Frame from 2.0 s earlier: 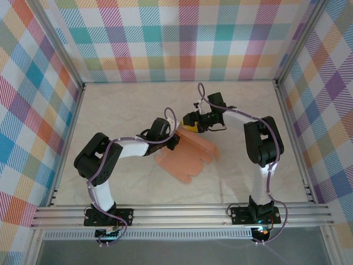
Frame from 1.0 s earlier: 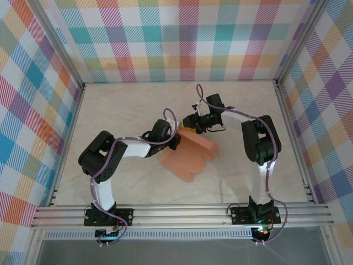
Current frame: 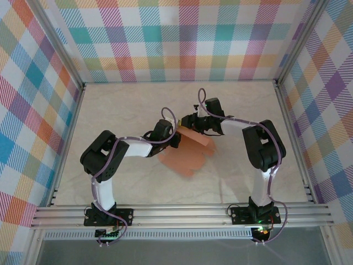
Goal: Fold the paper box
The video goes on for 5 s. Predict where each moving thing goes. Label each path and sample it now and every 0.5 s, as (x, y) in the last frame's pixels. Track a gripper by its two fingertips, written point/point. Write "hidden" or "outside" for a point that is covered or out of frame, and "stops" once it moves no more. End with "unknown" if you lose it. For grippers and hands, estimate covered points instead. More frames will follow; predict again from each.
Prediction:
salmon-pink paper box: (187, 150) (186, 152) (185, 152) (183, 152) (183, 152) (187, 151) (188, 145) (189, 130) (190, 119) stops
robot's left gripper: (178, 135)/(179, 135) (175, 136)/(179, 137) (169, 137)/(178, 139) (171, 136)/(175, 137) (175, 136)/(177, 137) (177, 137)/(177, 137) (174, 134)/(175, 134) (175, 124)/(175, 124) (178, 118)/(178, 118) stops
robot's right gripper: (179, 126)/(182, 129) (178, 129)/(182, 131) (179, 129)/(183, 131) (179, 130)/(183, 132) (179, 129)/(183, 131) (178, 129)/(185, 133) (189, 120)/(197, 125) (226, 117)/(232, 124) (215, 122)/(219, 128) (209, 111)/(212, 117) (203, 111)/(205, 115)

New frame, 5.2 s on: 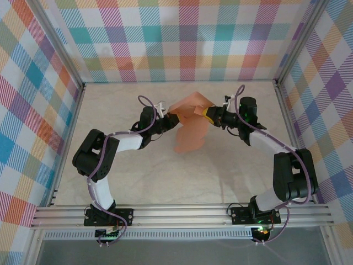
salmon-pink paper box: (191, 118) (190, 121) (190, 121) (188, 121) (185, 120) (184, 123) (182, 126) stops
robot's left gripper: (179, 118)/(179, 118) (176, 119)/(177, 119) (176, 119)/(176, 119) (174, 120)/(175, 120) (170, 119)/(171, 119) (167, 121)/(167, 121) (166, 122)/(166, 121) stops
robot's right gripper: (203, 112)/(204, 114) (204, 117)/(204, 117) (204, 118)/(204, 118) (207, 114)/(211, 119) (189, 104)/(200, 104) (175, 104)/(184, 103) (178, 107)/(183, 106) (177, 107)/(182, 107) (177, 106)/(183, 106) (177, 105)/(182, 104) (174, 105)/(185, 104)

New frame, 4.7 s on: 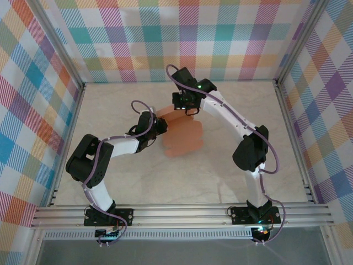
robot's left gripper: (165, 123)/(165, 123) (164, 123)/(165, 123) (169, 125)/(169, 125) (171, 124)/(171, 124) (172, 121)/(172, 121) (172, 124)/(172, 123) (171, 126)/(171, 125) (171, 127)/(171, 127) (171, 126)/(172, 126) stops
robot's right gripper: (179, 104)/(181, 104) (174, 106)/(187, 105) (213, 92)/(222, 96) (196, 104)/(201, 105) (188, 111)/(194, 109) (189, 112)/(195, 109) (192, 110)/(194, 107) (191, 107)/(192, 107) (192, 108)/(194, 105) (193, 105)/(194, 104) (188, 111)/(196, 103)

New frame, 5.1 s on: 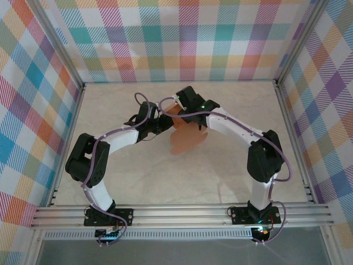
salmon-pink paper box: (184, 124) (176, 135) (168, 146) (160, 157) (159, 156) (159, 156) (161, 154) (167, 143) (174, 132) (167, 129) (160, 126)
robot's left gripper: (173, 123)/(173, 122) (171, 123)/(171, 122) (157, 137)/(157, 137) (145, 154)/(146, 154) (141, 147)/(154, 149) (108, 135)/(126, 129) (102, 140)/(121, 133) (104, 139)/(122, 133) (108, 141)/(126, 134) (120, 150)/(137, 142) (119, 156)/(136, 146)
robot's right gripper: (186, 113)/(196, 102) (185, 108)/(203, 96) (195, 113)/(215, 106) (198, 114)/(217, 108) (194, 117)/(212, 111) (171, 132)/(185, 123) (156, 144)/(169, 133) (175, 133)/(191, 127) (188, 129)/(205, 128) (193, 140)/(200, 141) (166, 146)/(171, 145)

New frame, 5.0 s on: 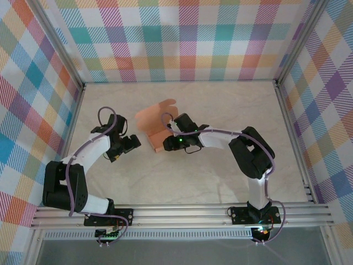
robot's left gripper: (119, 156)/(136, 146) (134, 149)/(145, 140) (147, 142)/(150, 139) (149, 143)/(151, 141) (150, 144)/(152, 142) (150, 144)/(152, 142) (150, 144)/(153, 143) stops
robot's right gripper: (165, 146)/(171, 145) (178, 135)/(186, 133) (180, 128)/(185, 127) (178, 131)/(181, 131) (180, 129)/(185, 129) (176, 130)/(179, 130) (175, 132)/(178, 131) (175, 133)/(177, 131) (178, 133)/(178, 133) (179, 133)/(180, 133) (177, 137)/(183, 133)

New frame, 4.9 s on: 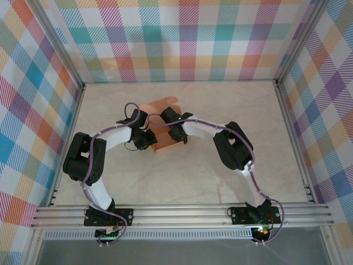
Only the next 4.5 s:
robot's left gripper: (153, 145)/(155, 144) (152, 145)/(155, 143) (148, 141)/(157, 137) (142, 136)/(152, 131) (144, 141)/(149, 139) (142, 137)/(147, 136) (144, 137)/(147, 137) stops
robot's right gripper: (178, 136)/(183, 132) (172, 136)/(184, 130) (180, 131)/(194, 128) (189, 136)/(196, 136) (180, 141)/(185, 141) (182, 140)/(188, 141) (181, 141)/(187, 141) stops

